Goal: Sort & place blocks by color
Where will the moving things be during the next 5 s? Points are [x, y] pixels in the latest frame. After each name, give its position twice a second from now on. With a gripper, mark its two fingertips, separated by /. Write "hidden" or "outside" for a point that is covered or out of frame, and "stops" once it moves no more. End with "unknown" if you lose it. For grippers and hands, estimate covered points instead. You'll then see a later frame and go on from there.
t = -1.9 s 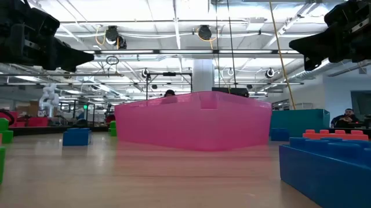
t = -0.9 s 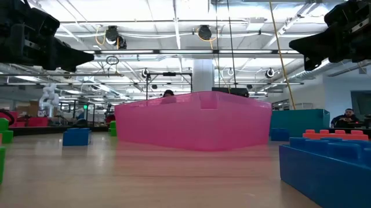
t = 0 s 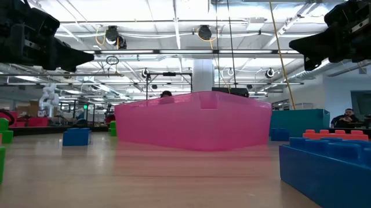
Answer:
green block: [118, 129] [118, 129] [118, 129] [118, 129] [118, 129] [118, 129] [118, 129] [116, 129] [114, 129] [111, 128] [95, 101]
robot's left gripper: [93, 58]/[93, 58] [94, 56]/[93, 56] [98, 61]/[97, 60] [102, 55]/[104, 49] [114, 62]/[115, 65] [115, 90]/[109, 95] [121, 103]/[109, 108] [122, 118]/[108, 123] [122, 126]/[108, 131] [117, 129]/[110, 131] [109, 113]/[104, 114]
robot's right gripper: [293, 51]/[293, 51] [292, 35]/[292, 35] [287, 40]/[287, 40] [285, 37]/[285, 37] [285, 52]/[284, 58] [294, 45]/[285, 58] [292, 44]/[284, 55] stops

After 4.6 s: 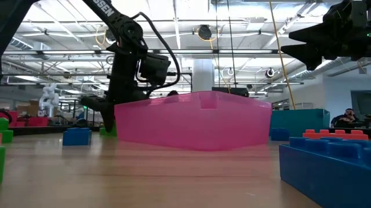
green block: [111, 128] [91, 94] [71, 59] [60, 38] hidden hidden hidden hidden hidden hidden hidden
robot's left gripper: [116, 129]/[109, 131] [109, 107]/[104, 108] [85, 61]/[82, 59] [31, 29]/[26, 25] outside outside outside [21, 67]/[9, 63] [98, 76]/[92, 71] [116, 75]/[98, 75] [105, 108]/[74, 111]
robot's right gripper: [291, 43]/[284, 54] [291, 41]/[284, 52] [287, 38]/[283, 47] [288, 30]/[283, 43] [287, 40]/[283, 53] [287, 41]/[283, 51] [287, 42]/[283, 51] [285, 42]/[283, 51] stops

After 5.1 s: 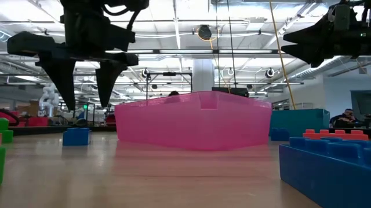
blue block: [77, 137] [79, 136] [89, 121] [112, 91] [166, 79] hidden hidden hidden hidden hidden hidden
robot's left gripper: [104, 108]/[72, 110] [102, 131]/[68, 135] [88, 140]/[69, 143] [116, 95]/[102, 96] [168, 83]/[162, 84] [173, 87]/[167, 92] [219, 66]/[226, 64] [207, 64]/[213, 59] [168, 55]/[173, 50] [158, 67]/[163, 61] [159, 51]/[164, 45]
robot's right gripper: [285, 44]/[283, 53] [285, 44]/[283, 53] [285, 45]/[283, 54] [285, 44]/[283, 53] [285, 44]/[283, 53] [285, 44]/[283, 53] [285, 32]/[285, 42] [279, 36]/[283, 42] [239, 43]/[247, 44] [226, 81]/[236, 83] [233, 94]/[242, 96]

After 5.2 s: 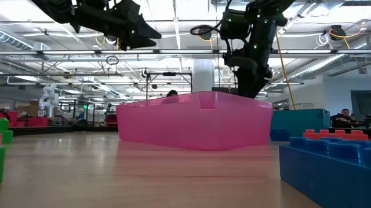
robot's right gripper: [243, 100]/[250, 100] [237, 108]/[246, 110] [243, 117]/[252, 118] [239, 116]/[249, 116] [244, 125]/[252, 124] [242, 127]/[250, 125] [246, 126]/[248, 125] [241, 122]/[242, 121] [239, 124]/[245, 121] [241, 128]/[247, 127] [240, 128]/[245, 127]

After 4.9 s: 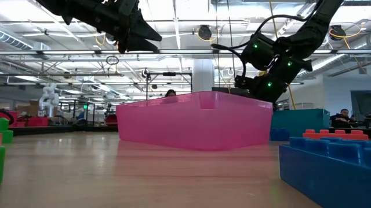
robot's right gripper: [241, 129]/[246, 127] [243, 130]/[246, 129] [245, 130]/[248, 126] [233, 116]/[235, 113] [236, 125]/[236, 122] [239, 141]/[239, 136] [234, 114]/[234, 111] [262, 90]/[264, 87] [268, 98]/[275, 92] [247, 90]/[254, 90] [212, 89]/[218, 88]

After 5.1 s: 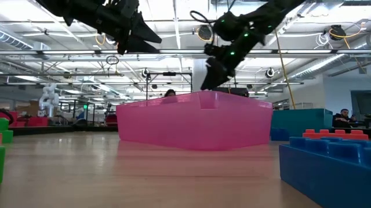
blue block: [280, 135] [280, 135] [280, 135] [280, 135] [280, 135] [280, 135] [284, 130] [279, 107] hidden hidden hidden
robot's left gripper: [157, 51]/[161, 42] [156, 54]/[160, 46] [154, 57]/[159, 48] [153, 59]/[157, 51] [154, 56]/[159, 48] [154, 58]/[158, 49] [154, 58]/[158, 49] [154, 58]/[158, 49] [155, 54]/[157, 50] stops
robot's right gripper: [204, 90]/[210, 89] [197, 107]/[202, 105] [231, 116]/[232, 113] [272, 99]/[261, 99] [291, 116]/[267, 112] [295, 132]/[269, 127] [293, 136]/[279, 133] [289, 112]/[280, 110] [233, 62]/[228, 63] [223, 82]/[217, 83] [215, 74]/[208, 76]

